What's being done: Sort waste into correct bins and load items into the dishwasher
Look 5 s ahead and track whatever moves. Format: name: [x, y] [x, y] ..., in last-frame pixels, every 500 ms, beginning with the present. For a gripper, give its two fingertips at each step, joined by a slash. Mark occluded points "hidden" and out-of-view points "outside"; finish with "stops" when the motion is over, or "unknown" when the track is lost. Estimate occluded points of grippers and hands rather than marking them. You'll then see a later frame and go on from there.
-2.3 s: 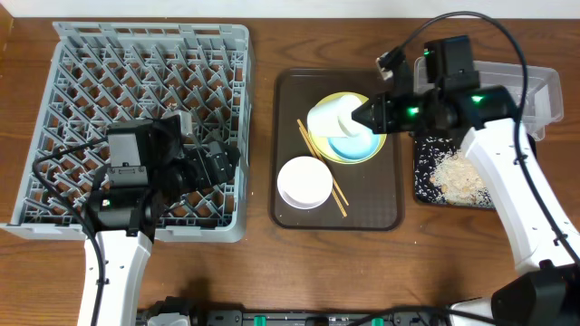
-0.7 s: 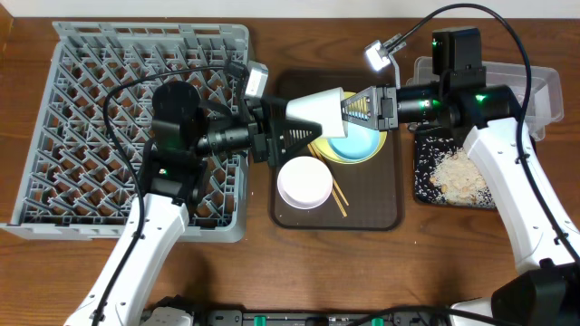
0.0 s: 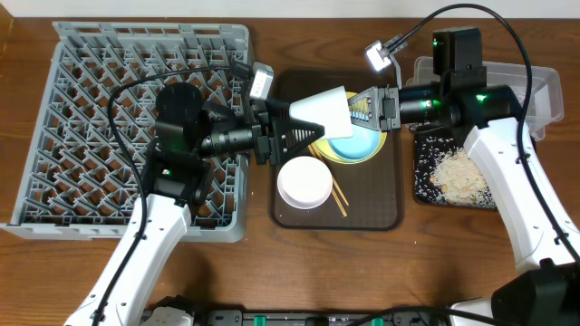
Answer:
white cup: [323, 113] [325, 114] [319, 111] [275, 117] [200, 137] [156, 158] [149, 175] [148, 177] hidden hidden hidden
left gripper: [324, 129]/[315, 104] [325, 132]/[317, 107] [318, 128]/[310, 107] [277, 133]/[266, 113] [209, 154]/[191, 132] [169, 172]/[150, 149] [166, 176]/[148, 153] [173, 165]/[153, 139] [189, 173]/[172, 146] [198, 172]/[185, 145] [202, 176]/[189, 149]
right gripper: [344, 115]/[344, 101] [344, 118]/[344, 99] [342, 117]/[342, 103] [355, 118]/[355, 110] [387, 124]/[388, 117] [406, 128]/[407, 122] [410, 131]/[411, 125] stops

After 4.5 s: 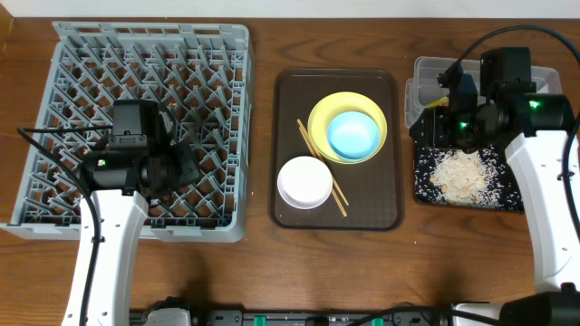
pale pink bowl: [304, 182] [304, 182] [304, 182] [304, 182] [304, 182] hidden hidden hidden [284, 153] [226, 114] [207, 121]
left gripper: [198, 172]/[185, 145] [202, 176]/[189, 149] [221, 179]/[212, 154] [266, 172]/[263, 146] [317, 197]/[324, 175] [322, 199]/[331, 182] [323, 196]/[330, 184] [324, 192]/[328, 186] [306, 163]/[308, 157] [243, 114]/[237, 109] [210, 111]/[207, 107]
right gripper: [410, 134]/[411, 128] [410, 134]/[411, 128] [412, 138]/[413, 131] [421, 145]/[421, 138] [425, 147]/[426, 139] stops

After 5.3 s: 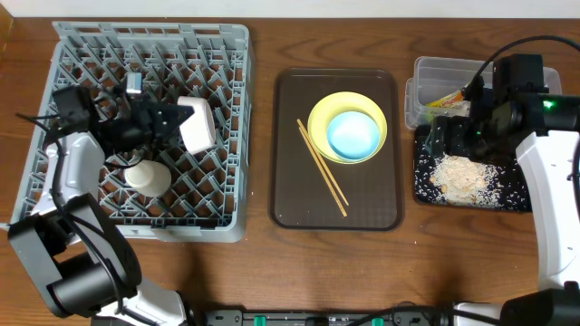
pale pink bowl: [197, 124] [188, 129] [182, 146] stops
light blue bowl: [353, 135] [353, 135] [353, 135] [353, 135] [353, 135] [353, 135] [353, 135] [349, 134] [346, 134] [339, 133] [326, 131]
left gripper: [194, 111]/[190, 108] [169, 110]/[167, 102] [166, 113]/[166, 101] [261, 127]/[261, 105] [311, 139]/[309, 115] [332, 148]/[327, 128] [347, 155]/[340, 138] [349, 156]/[342, 140] [351, 156]/[343, 142] [350, 154]/[344, 143] [346, 148]/[343, 142]
right gripper: [425, 147]/[426, 139] [425, 147]/[426, 139] [426, 147]/[427, 140] [431, 148]/[432, 141] [437, 149]/[438, 141] [443, 149]/[445, 141] [449, 149]/[450, 141] stops

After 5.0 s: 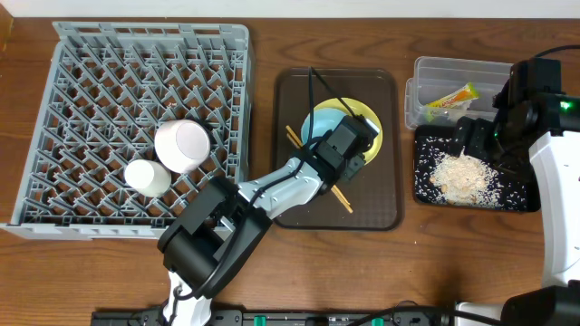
light blue bowl: [326, 131] [326, 120] hidden hidden [206, 70] [206, 71] [206, 78] [196, 87] [188, 95] stops
left gripper: [346, 148]/[343, 142] [347, 138]/[343, 132] [297, 101]/[295, 94] [251, 79]/[248, 74] [213, 60]/[209, 56] [210, 57]/[206, 53] [205, 62]/[200, 54] [176, 71]/[173, 57] [145, 80]/[147, 61] [149, 72]/[152, 53] [279, 125]/[272, 98]

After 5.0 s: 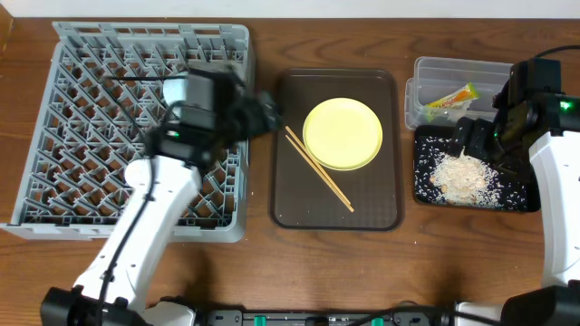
left gripper: [279, 125]/[272, 98] [298, 152]/[298, 131] [317, 179]/[324, 165] [318, 175]/[323, 165] [318, 172]/[322, 165] [319, 173]/[325, 164] [320, 174]/[326, 164] [318, 173]/[323, 167] [332, 187]/[341, 175] [330, 196]/[343, 185] [317, 193]/[324, 188]

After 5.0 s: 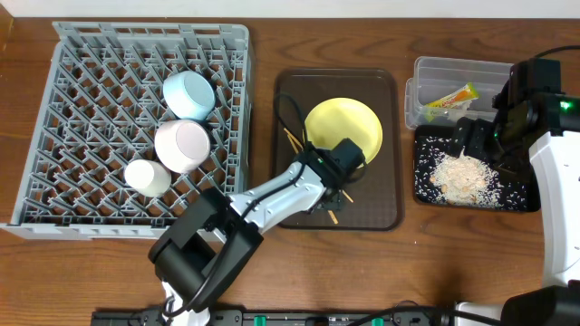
wooden chopstick: [312, 179] [313, 179] [310, 179] [294, 168] [274, 141] [245, 123] [230, 133] stops
wooden chopstick: [319, 165] [319, 165] [319, 165] [313, 167] [310, 168] [310, 168] [310, 168] [310, 168] [310, 168] [310, 168] [303, 168]
left gripper: [317, 193]/[324, 188] [310, 183]/[320, 178] [308, 181]/[314, 178] [292, 171]/[297, 169] [271, 147]/[277, 147] [242, 129]/[248, 129] [225, 129]/[235, 129] [252, 145]/[265, 144] [298, 170]/[313, 169] [304, 174]/[319, 171] [301, 173]/[306, 173]

